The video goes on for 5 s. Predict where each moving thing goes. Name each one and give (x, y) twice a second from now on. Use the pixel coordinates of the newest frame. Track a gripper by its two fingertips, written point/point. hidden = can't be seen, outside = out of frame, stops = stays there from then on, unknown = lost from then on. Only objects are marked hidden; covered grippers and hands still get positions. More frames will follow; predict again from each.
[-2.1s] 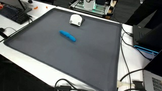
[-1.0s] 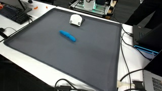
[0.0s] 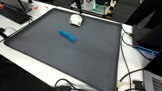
gripper: (80, 9)/(81, 14) (79, 12)/(77, 17) (80, 12)/(77, 17) (79, 13)/(78, 18) (78, 14)/(76, 20) (77, 16)/(75, 21) (77, 17)/(75, 22) (77, 18)/(75, 23) (76, 21)/(75, 22) (76, 21)/(75, 22) (74, 19)/(74, 20)

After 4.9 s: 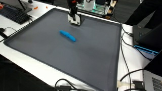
white dough cutter: (74, 19) (75, 15) (76, 10) (75, 16) (73, 22) (72, 25) (73, 26) (73, 29) (72, 33) (71, 36) (71, 37)
gripper: (75, 21)/(75, 21) (76, 15)/(76, 15) (77, 13)/(77, 13) (76, 18)/(76, 18) (74, 23)/(75, 23) (73, 25)/(74, 26) (74, 26)/(74, 26) (74, 29)/(75, 29) (73, 32)/(74, 32) (73, 34)/(73, 34) (73, 36)/(73, 36)

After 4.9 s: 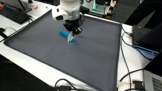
white dough cutter: (71, 37) (71, 38) (71, 39) (72, 38) (74, 37) (76, 35) (76, 32) (73, 30) (71, 30) (70, 32) (68, 34)
blue dough piece: (74, 40) (74, 40) (74, 40) (75, 40) (76, 40) (78, 40) stops
gripper: (73, 36)/(73, 36) (73, 37)/(73, 37) (73, 38)/(73, 38) (73, 37)/(73, 38) (76, 36)/(76, 36) (78, 34)/(78, 34) (77, 31)/(78, 31) (74, 28)/(74, 29) (72, 29)/(72, 29) (70, 31)/(71, 31) (70, 34)/(70, 34)

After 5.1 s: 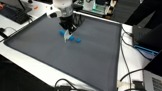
white dough cutter: (68, 35) (68, 36) (68, 36) (68, 36) (69, 35) (71, 34) (72, 33) (73, 32) (73, 30) (70, 28) (68, 28)
gripper: (70, 34)/(70, 34) (70, 35)/(70, 35) (70, 35)/(70, 35) (70, 35)/(70, 35) (70, 35)/(71, 35) (72, 34)/(72, 34) (73, 33)/(74, 33) (74, 32)/(74, 32) (74, 30)/(74, 30) (71, 28)/(71, 28) (69, 27)/(70, 28)

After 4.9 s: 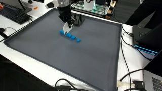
white dough cutter: (68, 28) (68, 29) (67, 31) (67, 32) (68, 32) (69, 32) (70, 31) (71, 30) (70, 29) (67, 28) (64, 28)
gripper: (69, 27)/(70, 28) (69, 28)/(69, 29) (68, 30)/(68, 30) (68, 31)/(69, 31) (69, 32)/(69, 32) (69, 32)/(70, 32) (71, 31)/(71, 31) (72, 30)/(72, 30) (71, 29)/(71, 29) (68, 27)/(68, 27) (65, 28)/(66, 28)

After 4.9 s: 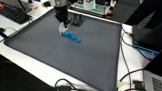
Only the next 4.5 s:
white dough cutter: (64, 28) (63, 30) (63, 31) (63, 31) (64, 30) (66, 28) (65, 25) (64, 20) (68, 17) (73, 14)
gripper: (65, 27)/(66, 28) (64, 29)/(65, 29) (64, 30)/(64, 30) (65, 31)/(65, 31) (65, 31)/(65, 31) (67, 28)/(68, 28) (66, 25)/(67, 26) (65, 20)/(65, 20) (69, 16)/(69, 16) (74, 15)/(74, 16)

